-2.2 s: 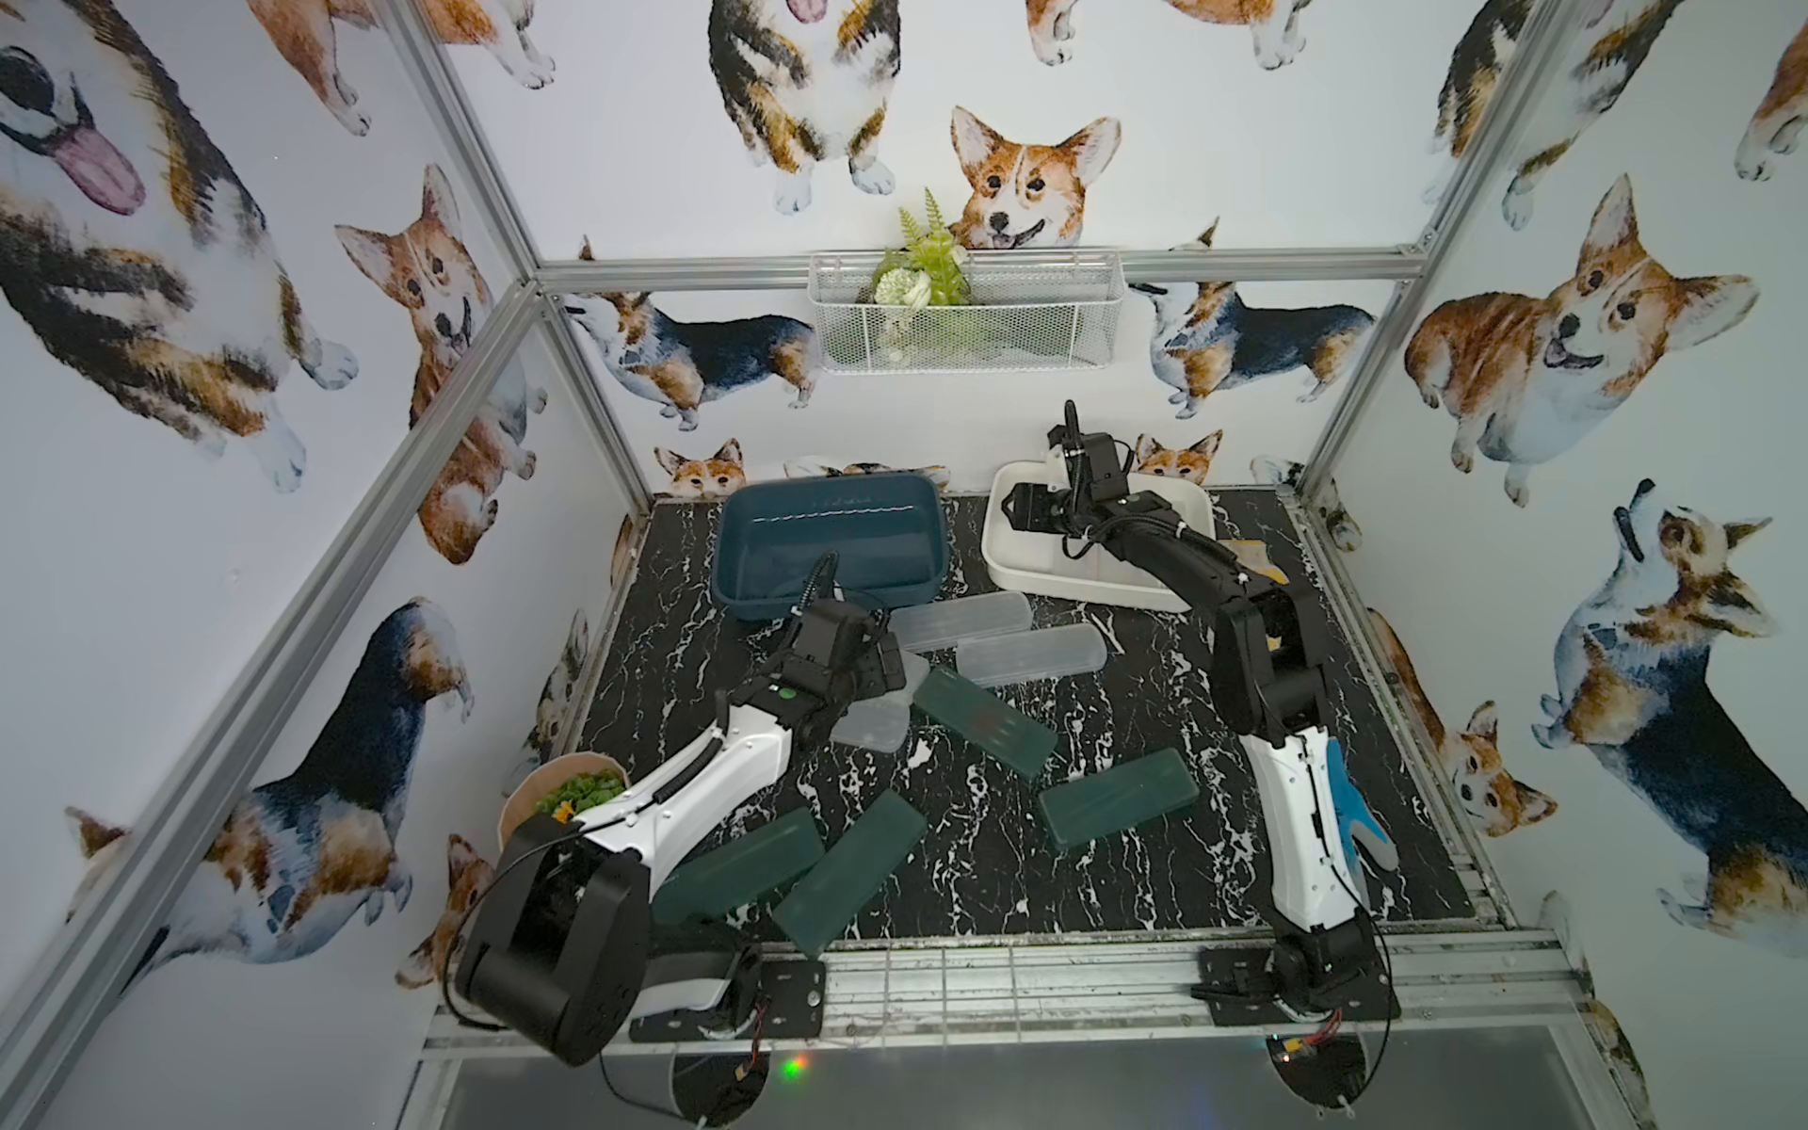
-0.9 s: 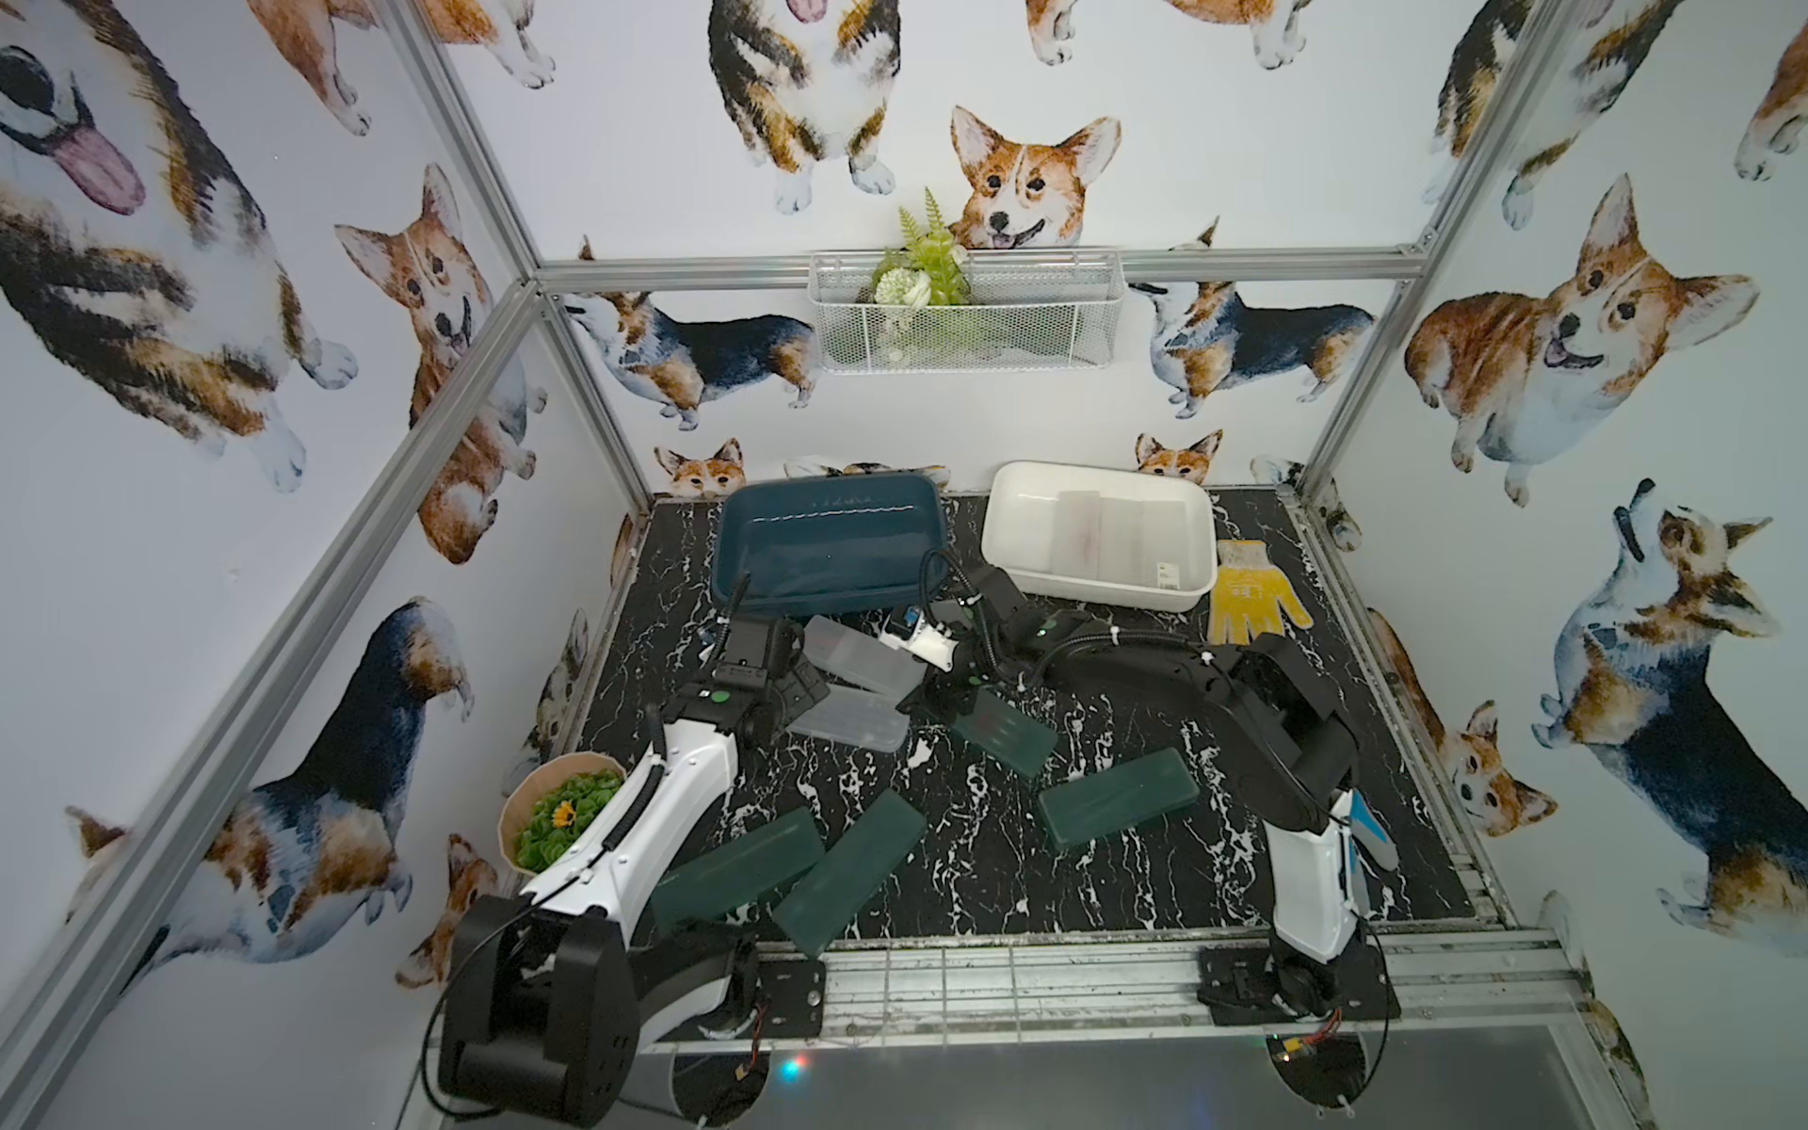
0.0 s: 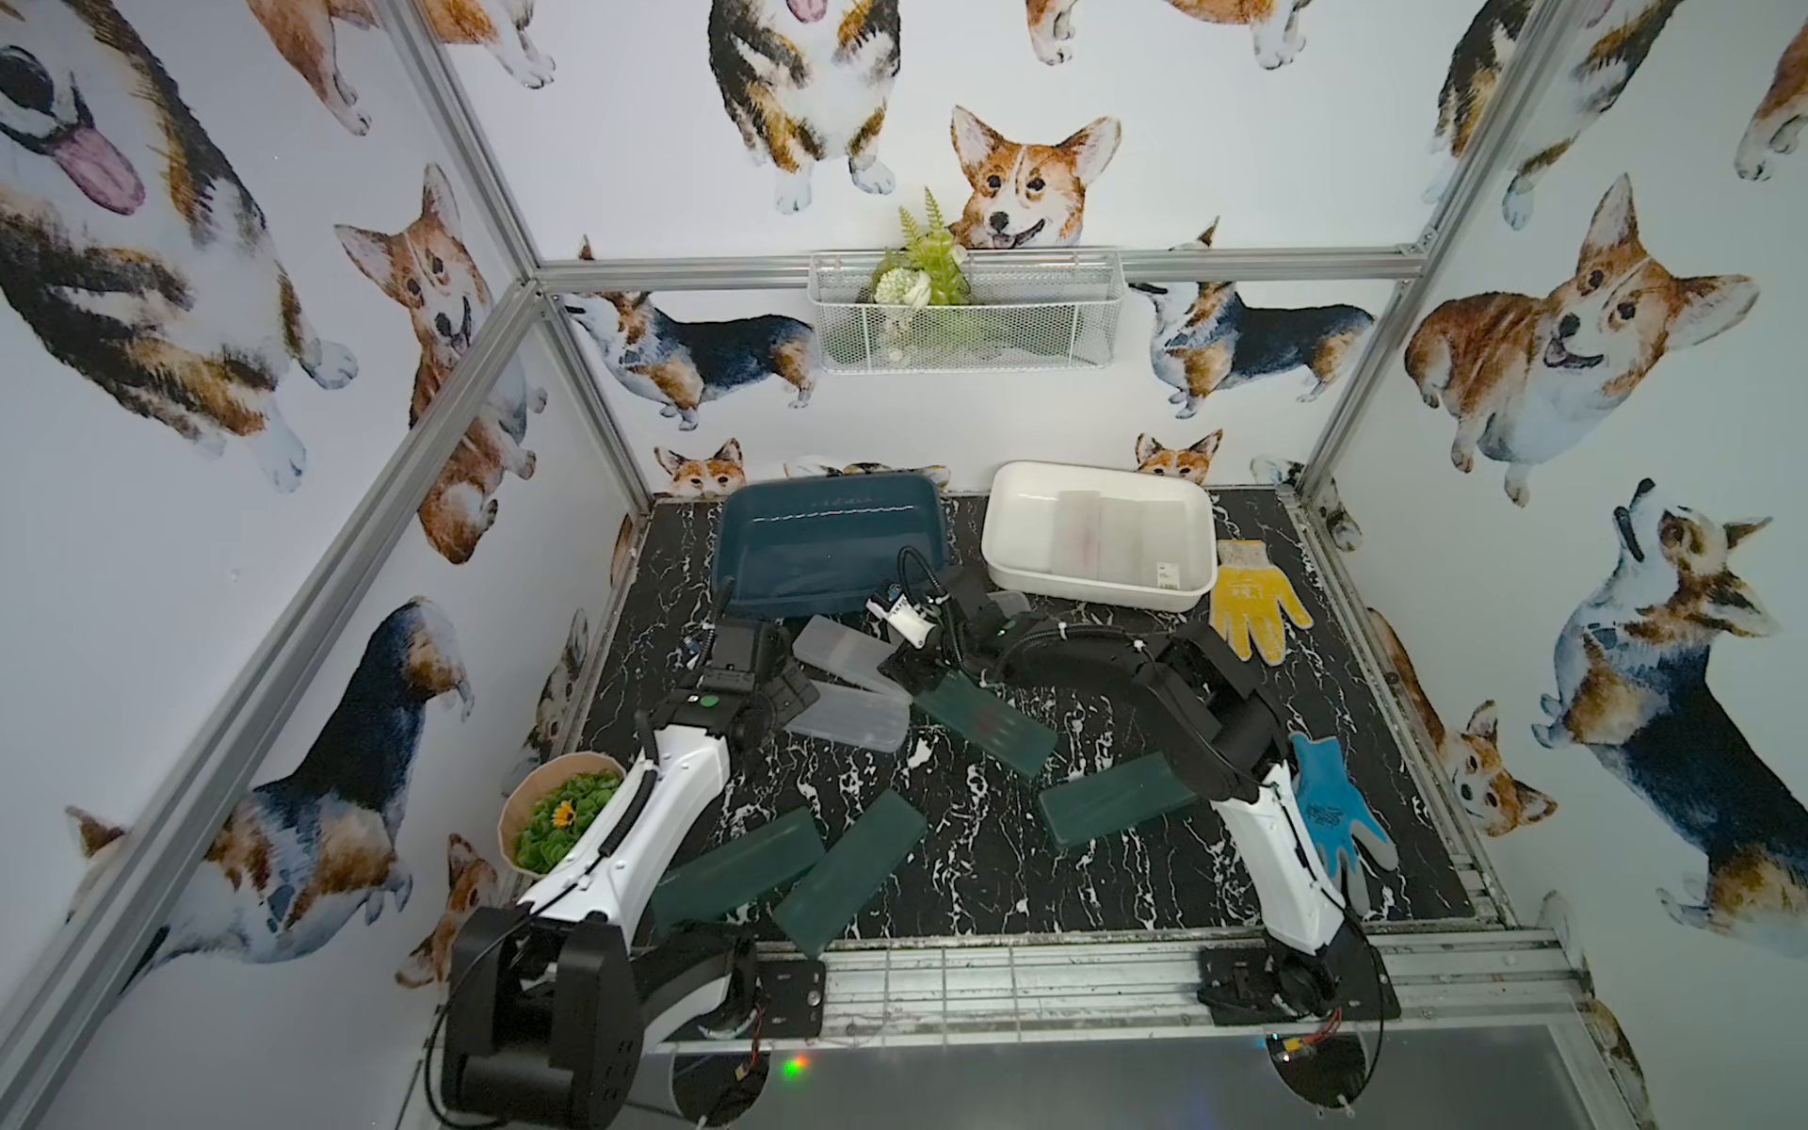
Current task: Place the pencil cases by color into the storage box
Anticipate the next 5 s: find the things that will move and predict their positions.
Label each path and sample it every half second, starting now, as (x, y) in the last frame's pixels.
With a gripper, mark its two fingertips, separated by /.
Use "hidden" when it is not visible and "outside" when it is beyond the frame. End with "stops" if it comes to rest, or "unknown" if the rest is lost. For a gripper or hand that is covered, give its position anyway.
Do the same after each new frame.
translucent white pencil case: (848, 715) (848, 715) (842, 725) (837, 735) (833, 743) stops
left gripper: (791, 658)/(816, 695) (794, 658)/(819, 695) (794, 656)/(818, 693) (794, 654)/(817, 691) (793, 652)/(816, 689) (789, 651)/(813, 690) (786, 651)/(810, 691) (781, 649)/(807, 690) (780, 638)/(807, 678) (790, 620)/(815, 658) (793, 619)/(815, 653)
right gripper: (881, 664)/(912, 692) (870, 667)/(901, 695) (865, 677)/(895, 704) (860, 687)/(889, 713) (857, 694)/(885, 720) (862, 692)/(890, 717) (866, 689)/(895, 714) (871, 686)/(899, 712) (877, 688)/(905, 714) (894, 696)/(922, 726) (901, 704)/(929, 734)

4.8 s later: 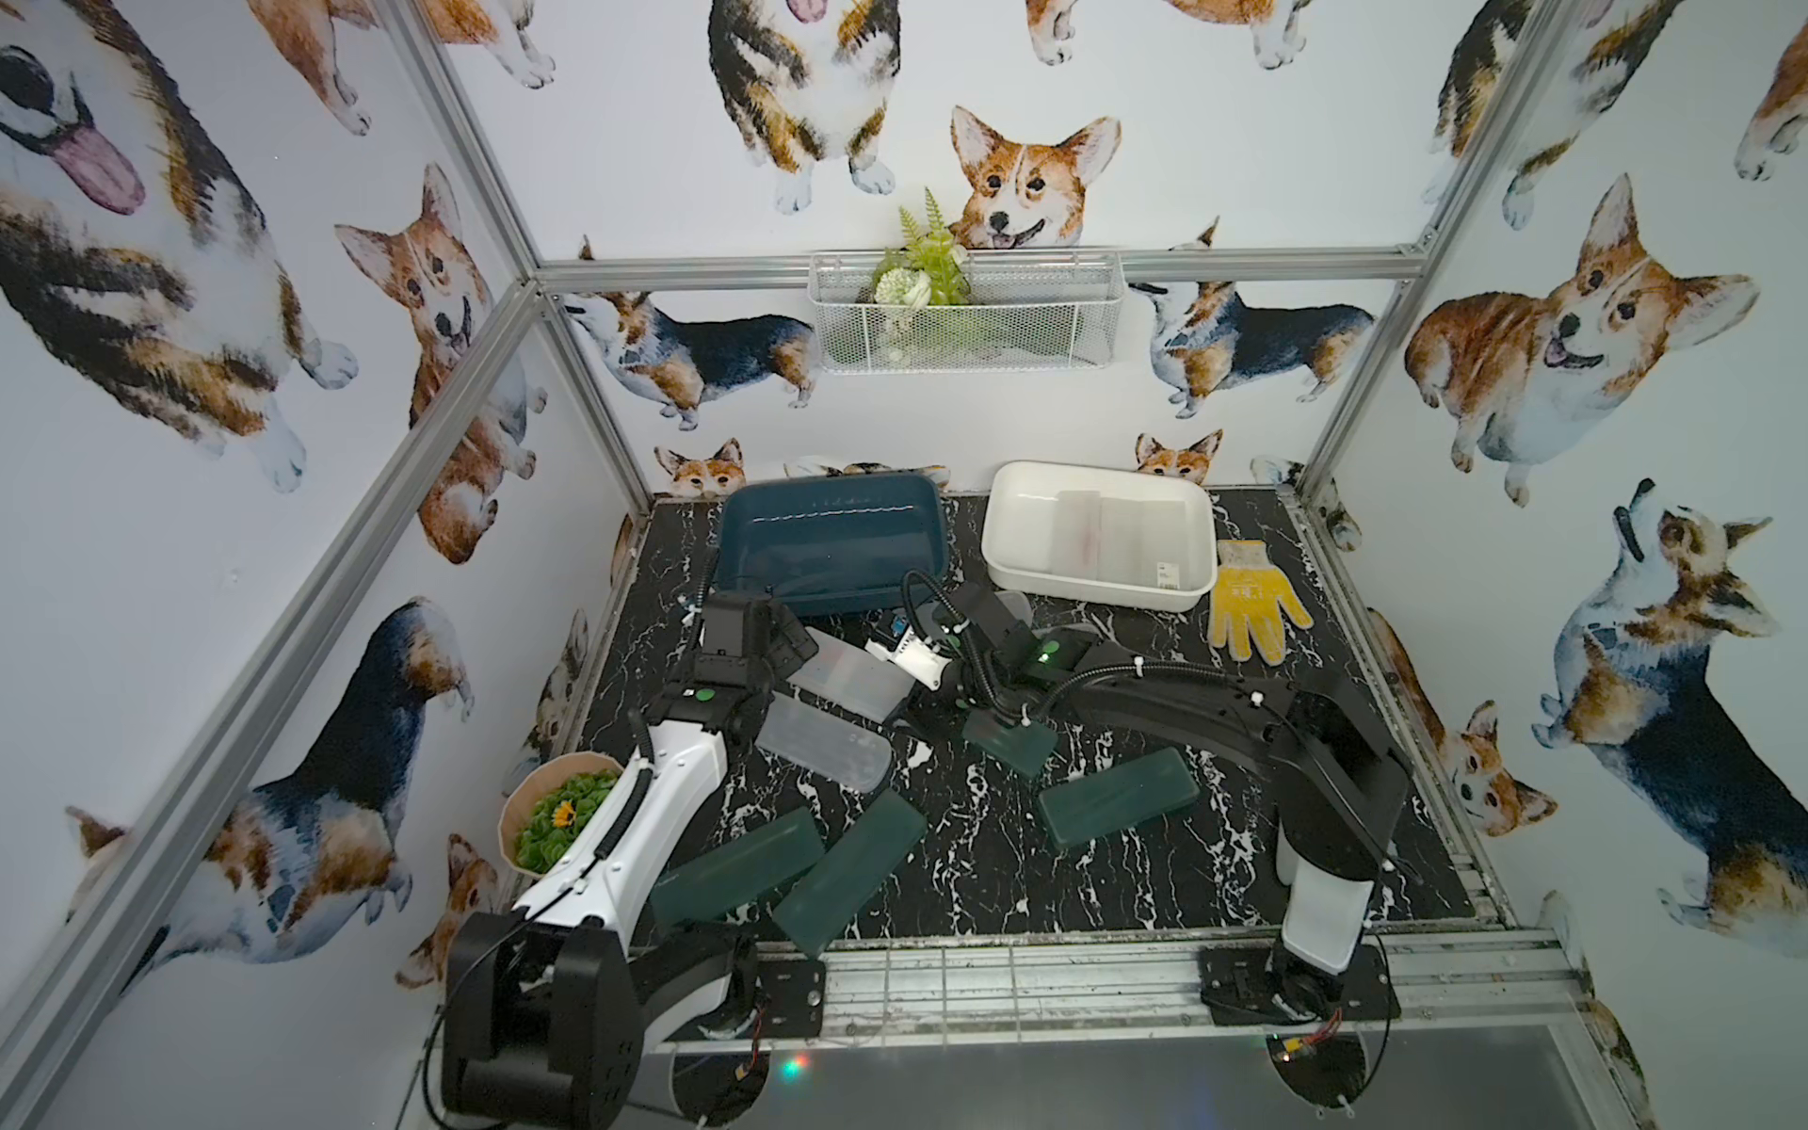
translucent white pencil case: (850, 672) (852, 674) (879, 653) (927, 616) (1036, 531) (1058, 510) (1062, 502) (1045, 509) (1034, 514) stops
left gripper: (794, 619)/(816, 653) (791, 619)/(813, 653) (786, 624)/(809, 659) (795, 622)/(817, 658) (841, 602)/(861, 636) (884, 611)/(904, 646) (922, 620)/(939, 658) stops
right gripper: (901, 703)/(929, 734) (903, 705)/(931, 734) (926, 691)/(956, 721) (961, 659)/(990, 690) (1025, 576)/(1049, 607) (1037, 544)/(1055, 571) (1037, 525)/(1051, 548) (1022, 528)/(1036, 551) (1011, 533)/(1025, 555) stops

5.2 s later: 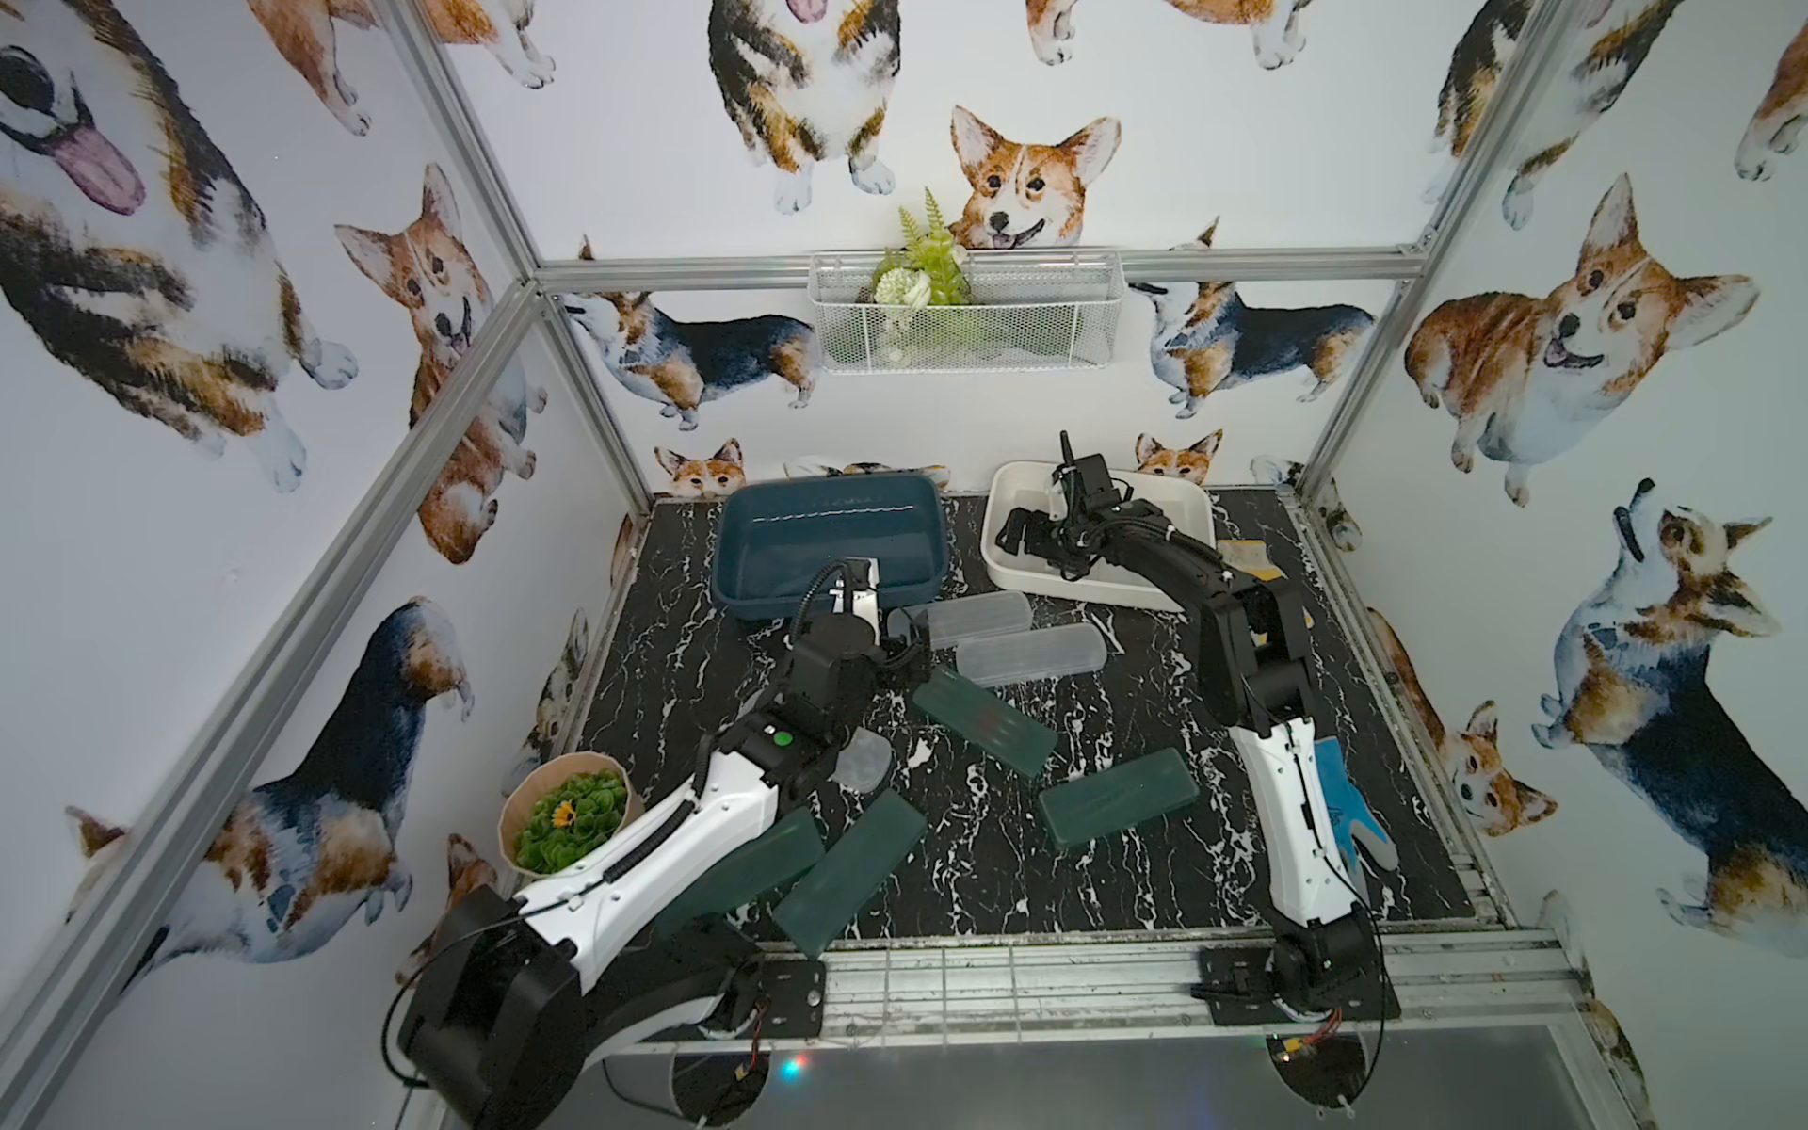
translucent white pencil case: (828, 746) (828, 746) (828, 746) (828, 746) (822, 743) (808, 737) (805, 737) (805, 727) (803, 706) (876, 610) (1011, 548)
left gripper: (918, 619)/(927, 670) (915, 621)/(927, 670) (879, 628)/(897, 681) (818, 644)/(840, 698) (776, 652)/(803, 701) (760, 650)/(791, 695) (757, 649)/(788, 694) (754, 636)/(782, 675) (742, 601)/(767, 635) (733, 574)/(761, 613) (850, 578)/(872, 616)
right gripper: (997, 537)/(1011, 557) (1017, 517)/(1031, 542) (1006, 584)/(1033, 612) (938, 668)/(974, 697) (876, 723)/(909, 752) (836, 757)/(867, 786) (828, 762)/(859, 790) (834, 753)/(865, 782) (843, 739)/(875, 767) (908, 657)/(939, 687) (1010, 594)/(1036, 628)

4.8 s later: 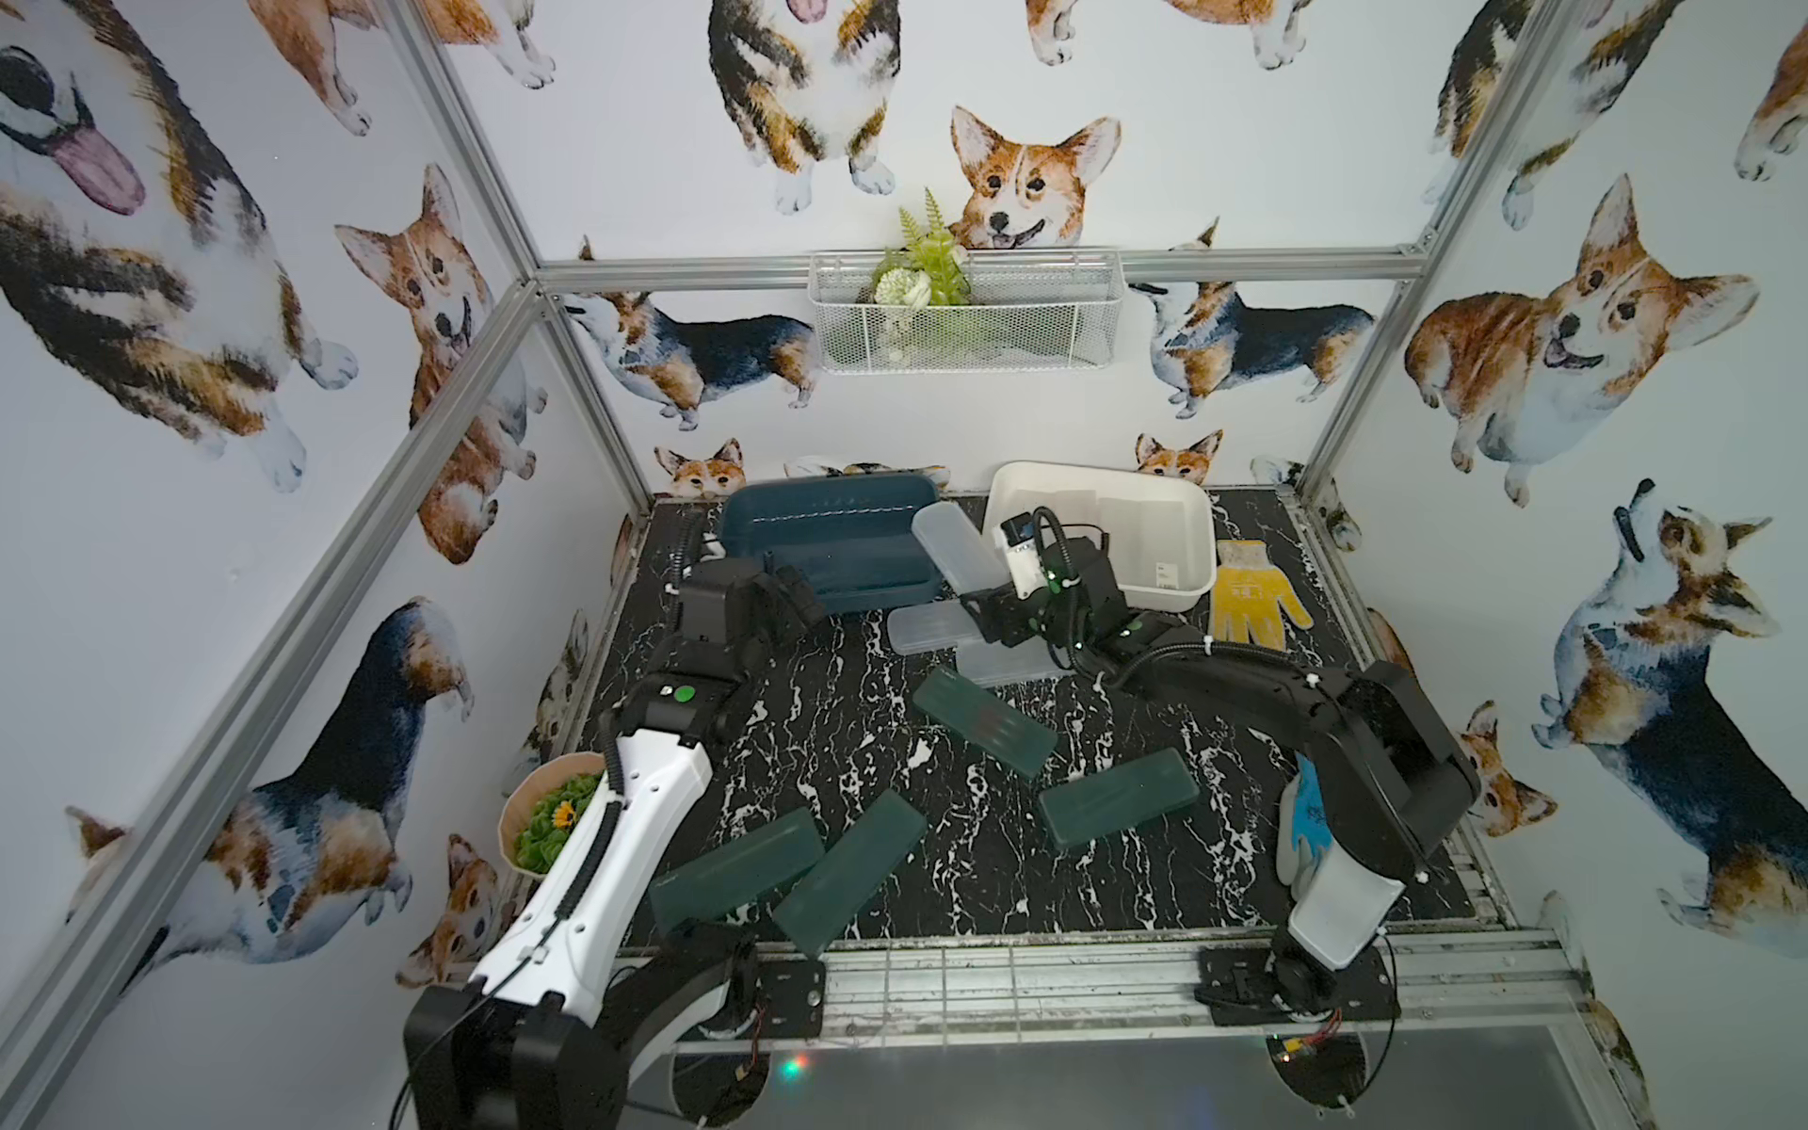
translucent white pencil case: (963, 557) (1082, 534) (1133, 525) (1137, 525) (1136, 526) (1131, 527) stops
left gripper: (791, 568)/(816, 607) (938, 594)/(956, 630) (1026, 615)/(1032, 654) (1052, 620)/(1047, 662) (1058, 617)/(1048, 660) (1060, 615)/(1048, 659) (1058, 613)/(1044, 659) (1035, 615)/(1026, 662) (1011, 617)/(1006, 665) (990, 618)/(988, 670) (988, 616)/(985, 670)
right gripper: (972, 607)/(1003, 641) (1067, 575)/(1086, 607) (1108, 560)/(1122, 592) (1114, 558)/(1126, 590) (1113, 556)/(1124, 590) (1108, 555)/(1120, 589) (1103, 554)/(1115, 588) (1098, 555)/(1109, 588) (1098, 556)/(1107, 588) (1120, 545)/(1124, 580) (1136, 530)/(1136, 567)

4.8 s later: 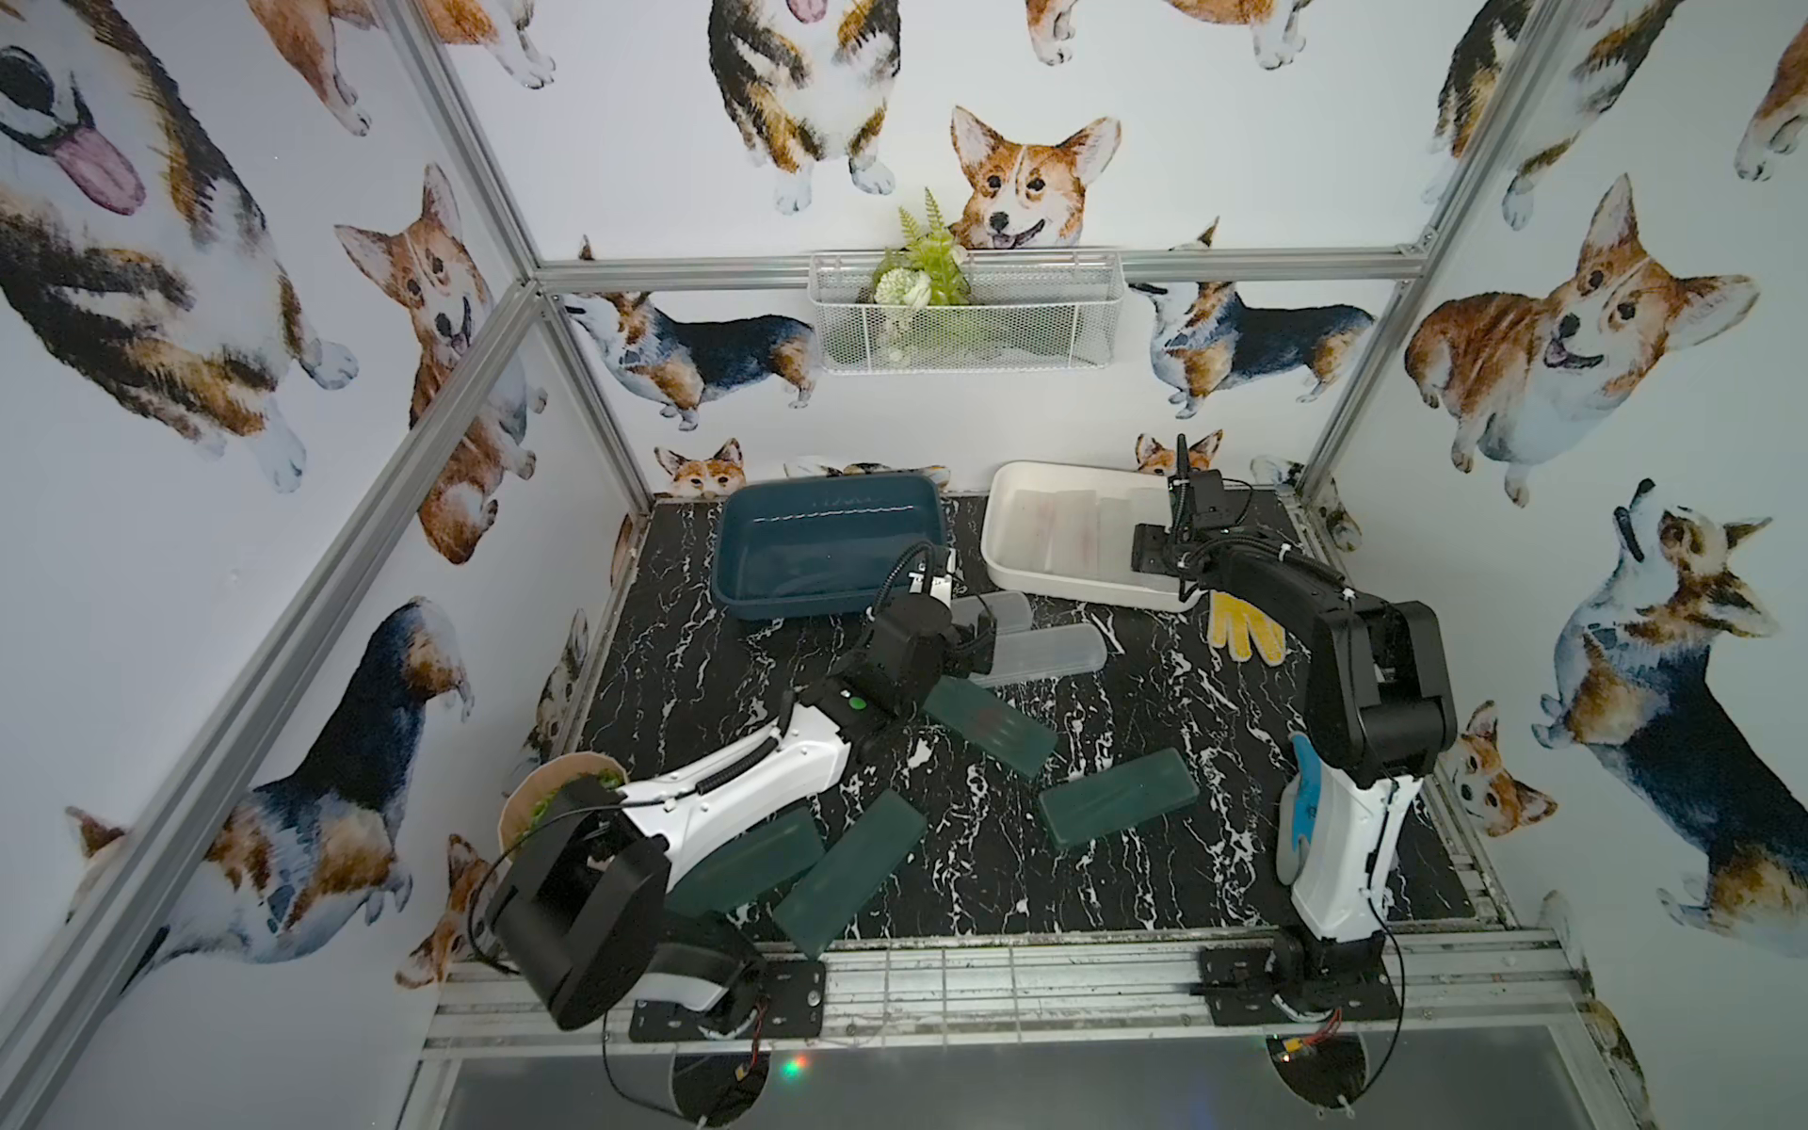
left gripper: (989, 616)/(986, 670) (986, 616)/(983, 670) (985, 616)/(983, 670) (976, 623)/(976, 675) (962, 644)/(963, 694) (948, 679)/(956, 725) (938, 713)/(958, 757) (940, 731)/(958, 779) (940, 747)/(957, 798) stops
right gripper: (1136, 531)/(1136, 568) (1136, 528)/(1136, 565) (1138, 528)/(1138, 564) (1145, 525)/(1144, 562) (1139, 521)/(1135, 559) (1113, 529)/(1105, 566) (1071, 560)/(1067, 596) (1052, 583)/(1066, 624) (1036, 602)/(1065, 647) stops

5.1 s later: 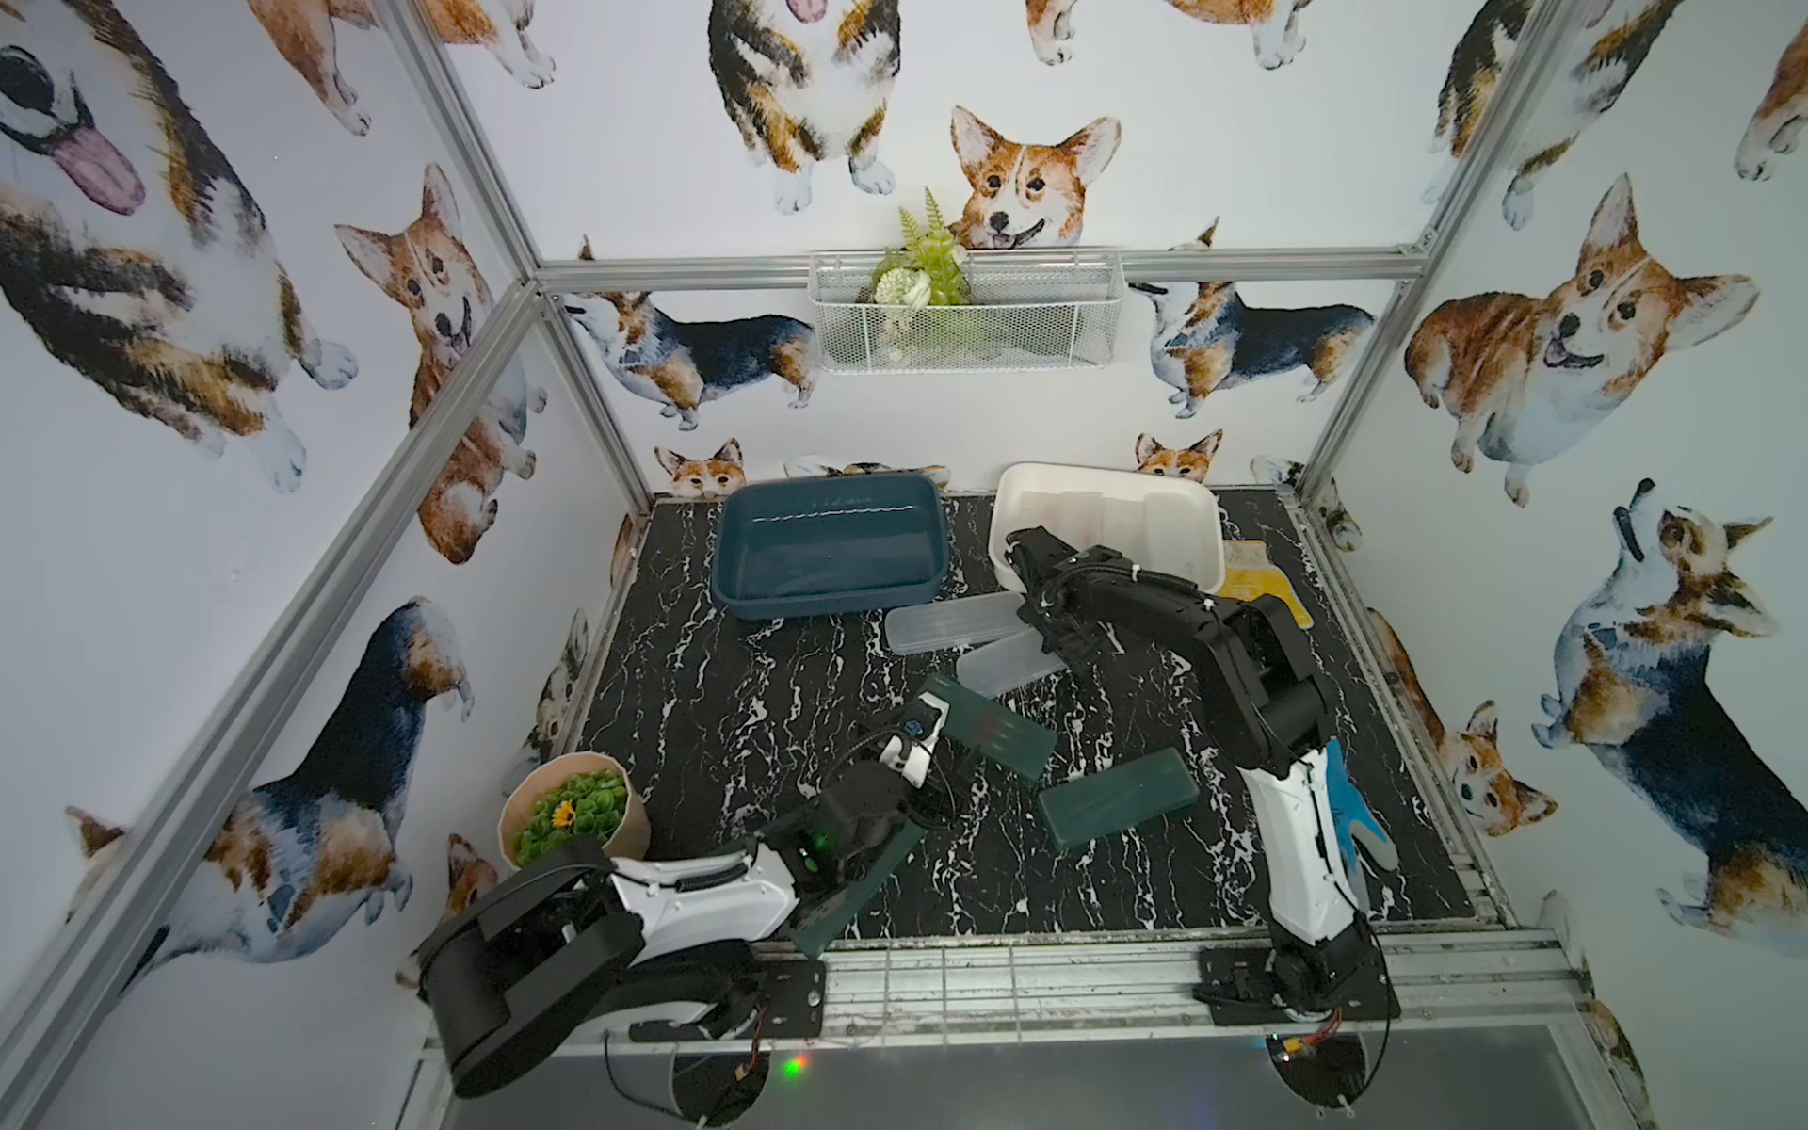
translucent white pencil case: (1023, 658) (1017, 665) (1013, 670) (1009, 671) (1005, 673) (1003, 675) (998, 674) (980, 668) (958, 652) (993, 611) (1073, 564)
left gripper: (935, 757)/(949, 808) (932, 759)/(947, 808) (926, 760)/(942, 808) (920, 760)/(935, 807) (916, 759)/(933, 805) (911, 757)/(928, 805) (909, 757)/(925, 805) (897, 756)/(914, 802) (878, 753)/(895, 795) (902, 734)/(917, 776) (948, 697)/(957, 740)
right gripper: (1025, 607)/(1059, 647) (1024, 607)/(1059, 647) (1018, 607)/(1056, 647) (1002, 616)/(1042, 655) (985, 634)/(1025, 671) (978, 641)/(1019, 678) (971, 641)/(1014, 677) (957, 637)/(999, 671) (938, 621)/(981, 658) (973, 584)/(1017, 621) (1054, 539)/(1096, 575)

